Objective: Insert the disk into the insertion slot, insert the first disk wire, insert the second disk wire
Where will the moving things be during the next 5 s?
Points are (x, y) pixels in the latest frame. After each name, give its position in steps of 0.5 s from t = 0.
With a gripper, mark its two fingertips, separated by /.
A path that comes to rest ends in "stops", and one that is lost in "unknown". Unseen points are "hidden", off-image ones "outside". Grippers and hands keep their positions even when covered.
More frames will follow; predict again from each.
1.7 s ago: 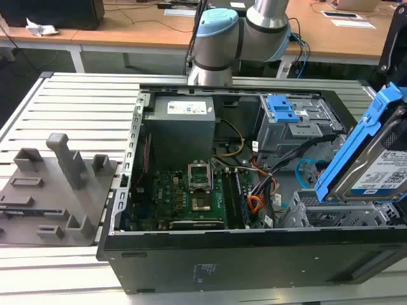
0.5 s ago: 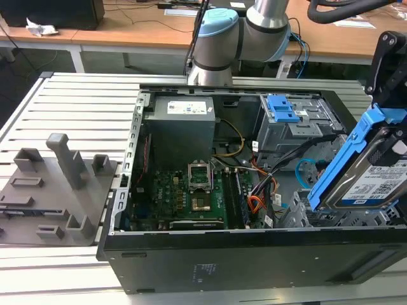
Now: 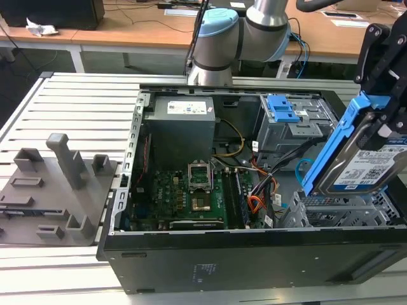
hard disk in blue caddy: (367, 150) (366, 153) (363, 156) (360, 161) (357, 164) (355, 168) (352, 173) (350, 175) (348, 177) (335, 197) (323, 215)
gripper: (356, 130)/(367, 146) (352, 130)/(363, 146) (352, 137)/(362, 153) (350, 141)/(360, 157) (348, 144)/(359, 160) (345, 149)/(355, 164) (342, 154)/(351, 169) (339, 158)/(348, 173) (338, 160)/(346, 176) stops

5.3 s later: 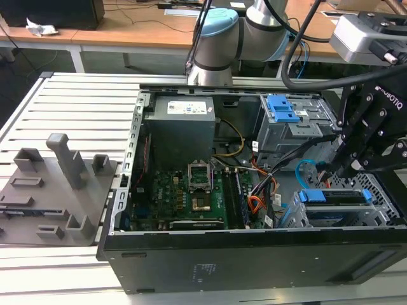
gripper: (338, 161)/(346, 176) (342, 168)/(342, 168) (342, 172)/(342, 172) (343, 179)/(343, 180) (342, 185)/(342, 185) (341, 186)/(342, 186) (341, 186)/(342, 186) (355, 185)/(356, 185) (364, 184)/(364, 185) (362, 179)/(363, 179) (362, 178)/(362, 179)

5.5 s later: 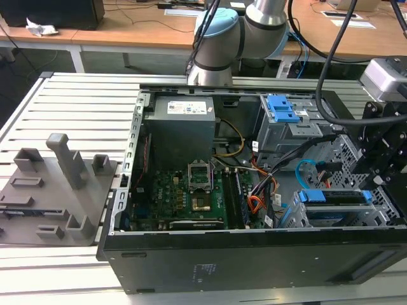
multicoloured power cable with black connector: (328, 174) (328, 174) (328, 174) (328, 174) (328, 174) (328, 174) (328, 174) (330, 176) (333, 179) (336, 182) (337, 184)
gripper: (359, 173)/(365, 184) (356, 168)/(364, 182) (349, 158)/(357, 171) (340, 156)/(348, 169) (333, 158)/(340, 170) (331, 161)/(338, 173) (332, 163)/(337, 172) (333, 166)/(336, 170) (339, 176)/(341, 180) (347, 182)/(350, 187) (349, 185)/(351, 189)

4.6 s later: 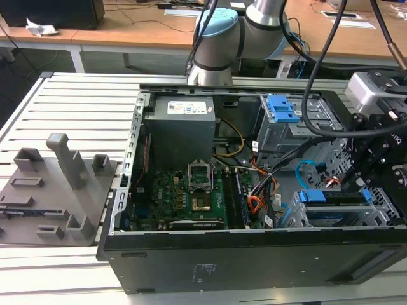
gripper: (348, 182)/(350, 186) (348, 185)/(351, 190) (347, 184)/(349, 189) (348, 186)/(351, 191) (348, 188)/(351, 192) (348, 188)/(351, 193) (351, 181)/(356, 190) (359, 172)/(364, 180) (363, 173)/(363, 173) (350, 174)/(351, 174) (346, 174)/(346, 175)

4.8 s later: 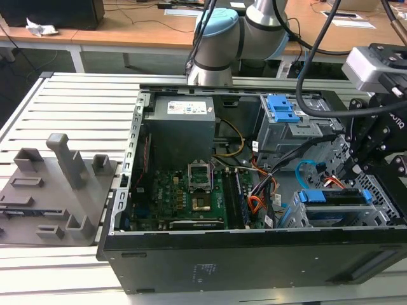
gripper: (346, 174)/(346, 175) (345, 174)/(346, 175) (345, 174)/(346, 175) (342, 169)/(348, 180) (341, 168)/(350, 182) (329, 154)/(338, 167) (323, 156)/(331, 169) (317, 159)/(325, 172) (316, 162)/(325, 175) (317, 164)/(324, 173) (319, 167)/(321, 170)

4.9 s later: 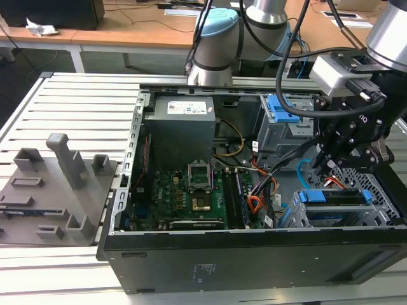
blue SATA data cable: (308, 171) (309, 174) (311, 176) (313, 177) (315, 178) (316, 178) (317, 178) stops
gripper: (319, 167)/(321, 170) (321, 171)/(323, 174) (324, 179)/(327, 182) (329, 183)/(331, 187) (329, 183)/(331, 187) (336, 183)/(338, 186) (336, 183)/(339, 187) (336, 184)/(338, 187) (337, 185)/(339, 188) stops

